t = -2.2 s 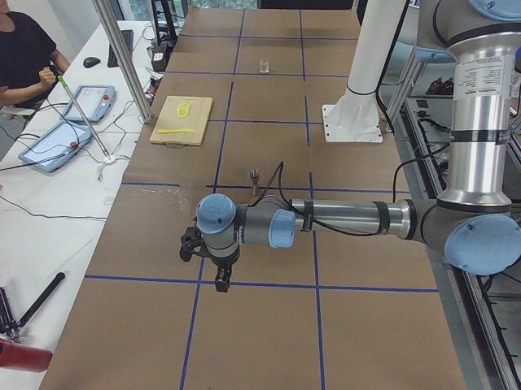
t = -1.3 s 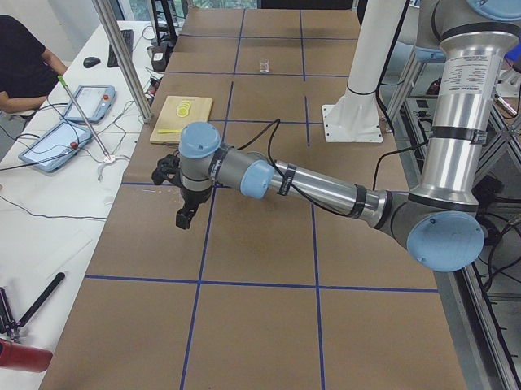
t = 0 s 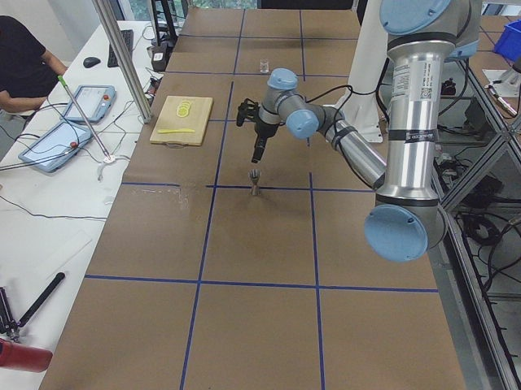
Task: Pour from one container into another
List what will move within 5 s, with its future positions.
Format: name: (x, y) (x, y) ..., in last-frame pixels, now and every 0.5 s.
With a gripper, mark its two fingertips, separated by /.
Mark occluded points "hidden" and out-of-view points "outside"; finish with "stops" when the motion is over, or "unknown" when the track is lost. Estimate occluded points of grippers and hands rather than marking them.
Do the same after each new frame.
robot's left gripper: (253, 163)/(257, 146) (294, 175)/(289, 159) (288, 192)/(282, 175) (275, 189)/(270, 171) (264, 190)/(260, 173) (258, 191)/(255, 175) (253, 190)/(250, 174) (249, 189)/(246, 176) (247, 190)/(245, 178) (247, 192)/(245, 181) (247, 191)/(245, 183)
robot's right gripper: (256, 0)/outside (252, 4)/outside (253, 7)/(255, 2) (258, 10)/(260, 4) (264, 14)/(267, 8) (273, 14)/(276, 9) (278, 18)/(280, 13) stops

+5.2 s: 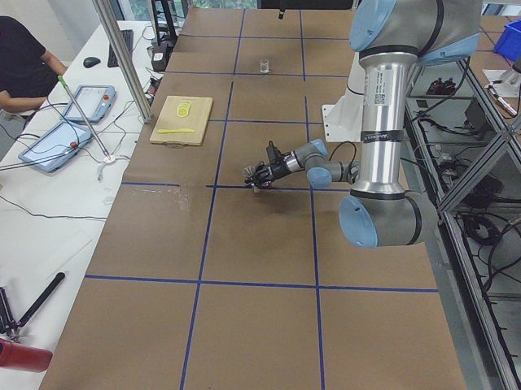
steel jigger: (252, 180) (251, 152) (248, 142) (247, 139) (246, 141) (245, 145) (245, 148) stops
robot's left gripper: (246, 185)/(245, 182) (245, 159)/(245, 155) (242, 148)/(242, 145) (240, 145)/(240, 141) (239, 145)/(240, 142) (239, 152)/(240, 149) (239, 154)/(240, 151) stops
robot's right gripper: (280, 21)/(282, 16) (279, 25)/(280, 19) (279, 42)/(280, 34) (273, 51)/(274, 43) (269, 55)/(268, 47) (265, 64)/(265, 55) (264, 70)/(264, 61) (263, 75)/(263, 65) stops

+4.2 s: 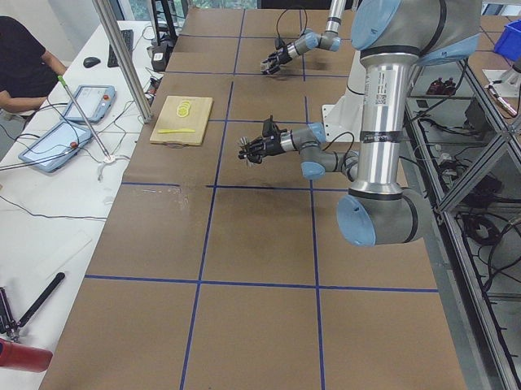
steel jigger: (245, 151) (245, 151) (245, 151) (245, 147) (245, 138) (251, 125) (257, 113) (262, 101) (262, 98) (262, 96) (262, 94)
small clear glass cup: (265, 66) (265, 66) (265, 66) (263, 64) (261, 61) (259, 60) (258, 60) (257, 59) stops
robot's left gripper: (239, 157)/(240, 154) (239, 158)/(240, 154) (239, 158)/(240, 154) (239, 157)/(240, 153) (239, 146)/(240, 143) (245, 115)/(247, 113) (255, 102)/(258, 100) (256, 105)/(258, 103) (255, 104)/(257, 102) (256, 98)/(258, 97) (257, 95)/(259, 93)
robot's right gripper: (263, 75)/(263, 67) (263, 76)/(262, 67) (261, 76)/(261, 69) (260, 75)/(260, 69) (257, 70)/(256, 64) (255, 68)/(253, 62) (253, 71)/(250, 65) (256, 69)/(252, 63) (255, 69)/(250, 63) (253, 70)/(247, 63) (252, 70)/(246, 62)

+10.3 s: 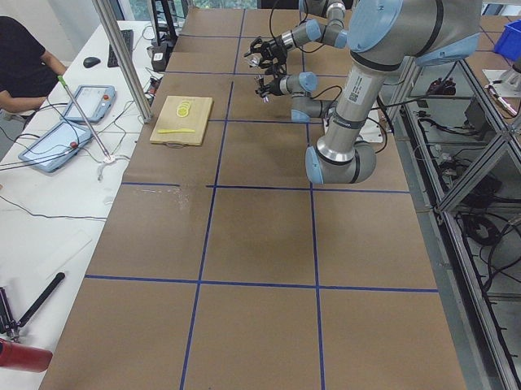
steel jigger: (263, 89) (263, 89) (263, 89) (263, 89) (263, 89) (258, 91) (253, 93) (248, 97) (242, 123) (235, 150) (239, 164)
small clear glass cup: (254, 61) (254, 60) (253, 60) (252, 58) (248, 55) (248, 49) (247, 44) (247, 39) (249, 38) stops
robot's left gripper: (257, 92)/(259, 90) (257, 92)/(259, 90) (257, 92)/(259, 90) (257, 92)/(259, 90) (257, 92)/(260, 90) (258, 90)/(261, 88) (256, 94)/(258, 91) (242, 101)/(244, 99) (232, 126)/(234, 123) (228, 154)/(228, 151) (230, 170)/(230, 166)
robot's right gripper: (249, 67)/(244, 58) (249, 67)/(244, 58) (248, 66)/(244, 57) (247, 64)/(243, 54) (244, 62)/(240, 51) (241, 56)/(238, 46) (238, 49)/(236, 41) (243, 48)/(243, 41) (244, 42)/(245, 36) stops

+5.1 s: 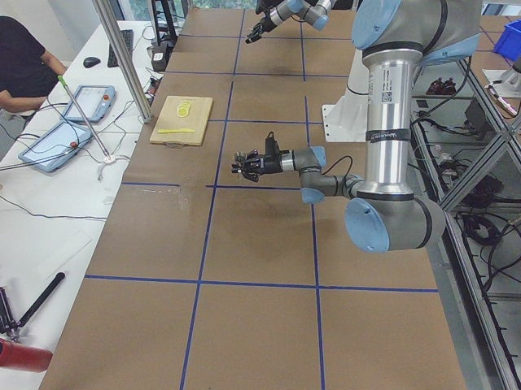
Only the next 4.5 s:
steel jigger: (240, 166) (247, 172) (253, 178) (256, 181) stops
small clear glass cup: (251, 36) (251, 38) (252, 39) (253, 41) (254, 43) (255, 45) (255, 45) (255, 46) (257, 48) (259, 51)
robot's left gripper: (232, 171)/(232, 167) (243, 182)/(243, 178) (247, 185)/(248, 181) (249, 185)/(249, 181) (250, 184)/(250, 181) (250, 185)/(250, 181) (250, 187)/(251, 181) (252, 189)/(254, 176) (258, 189)/(262, 172) (266, 192)/(271, 175)
robot's right gripper: (246, 44)/(247, 40) (246, 45)/(248, 40) (248, 47)/(249, 43) (249, 49)/(250, 44) (250, 51)/(251, 46) (251, 52)/(252, 47) (251, 53)/(252, 48) (252, 53)/(252, 48) (252, 54)/(253, 49) (255, 59)/(256, 54)

